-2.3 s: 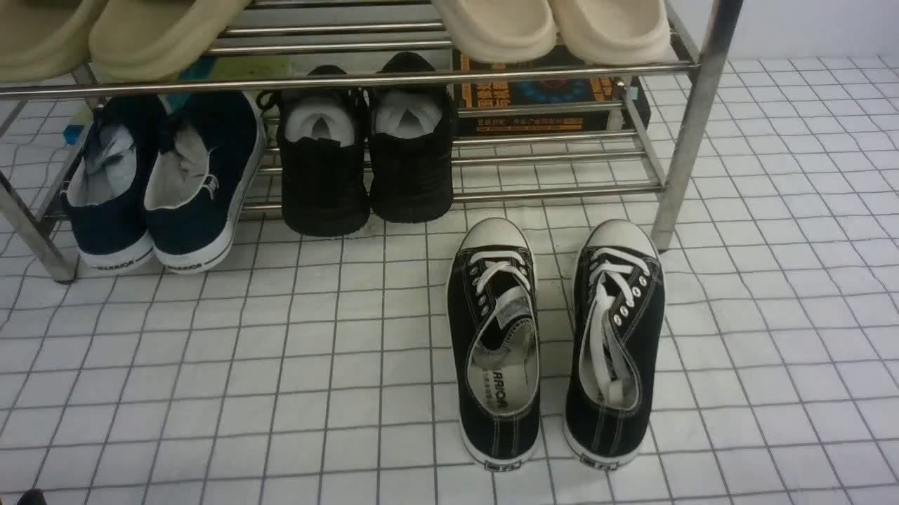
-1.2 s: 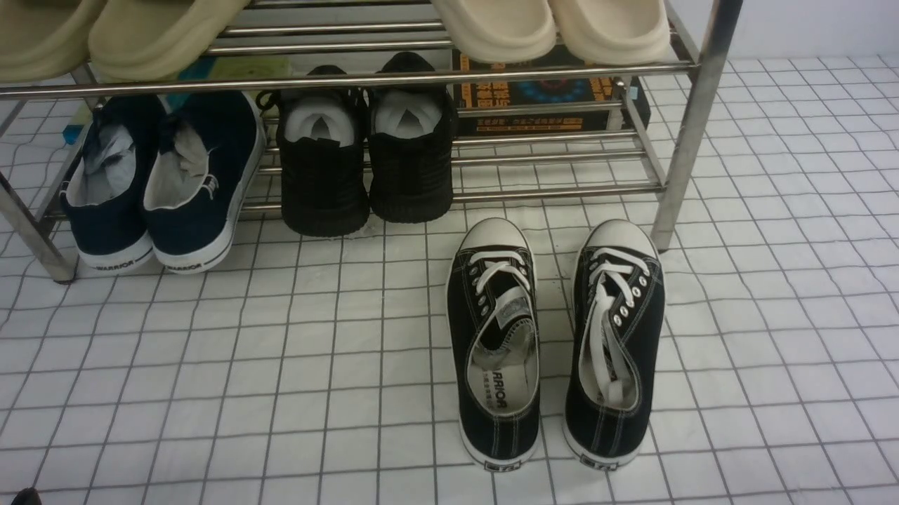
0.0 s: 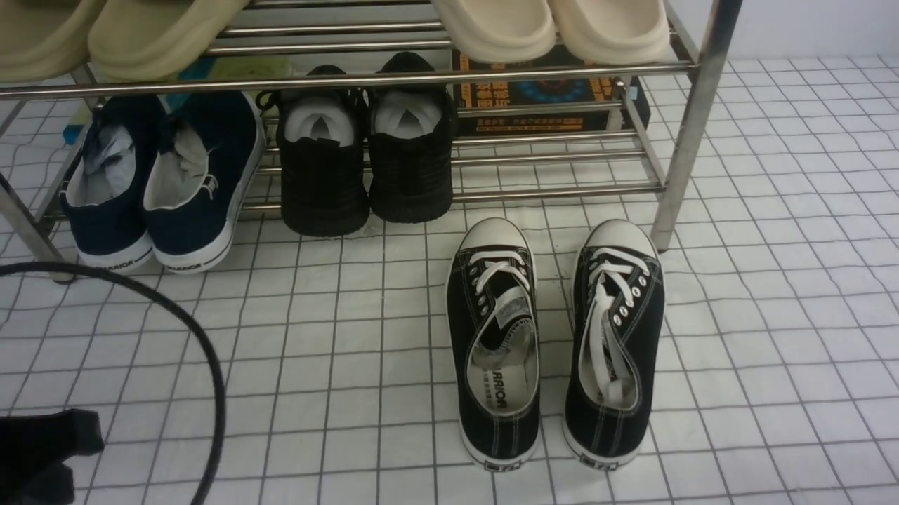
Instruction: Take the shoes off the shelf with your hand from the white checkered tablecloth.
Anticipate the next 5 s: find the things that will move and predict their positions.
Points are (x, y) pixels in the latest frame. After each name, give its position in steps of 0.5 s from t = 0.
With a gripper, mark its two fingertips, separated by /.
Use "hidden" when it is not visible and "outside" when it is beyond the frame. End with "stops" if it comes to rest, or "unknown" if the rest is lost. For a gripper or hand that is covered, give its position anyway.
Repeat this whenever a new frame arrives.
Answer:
navy slip-on shoe: (112, 180) (112, 180) (112, 180) (109, 174) (84, 199) (31, 281) (45, 389) stops
robot's left gripper: (64, 488)/(64, 488) outside (34, 193)/(47, 178) (76, 231)/(98, 192) (79, 220)/(83, 216) outside outside outside (87, 243)/(88, 242) (127, 209)/(165, 181) (178, 223)/(197, 207)

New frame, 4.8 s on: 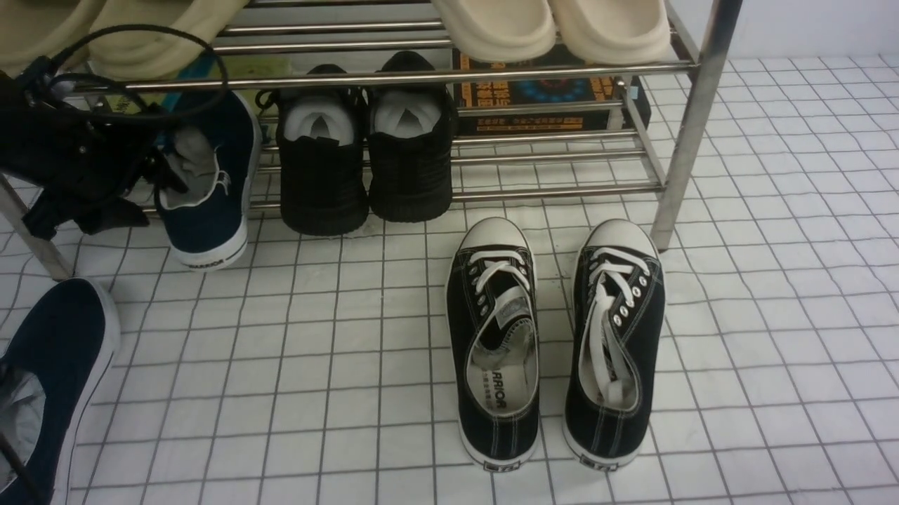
navy slip-on shoe: (208, 177) (191, 187) (135, 344) (136, 376) (142, 386) stops
robot's left gripper: (150, 215)/(184, 185) (167, 227)/(169, 225) (86, 374)/(90, 373) (83, 413)/(88, 412) (33, 396)/(84, 381) (6, 382)/(6, 381) (9, 344)/(9, 344) outside outside outside outside

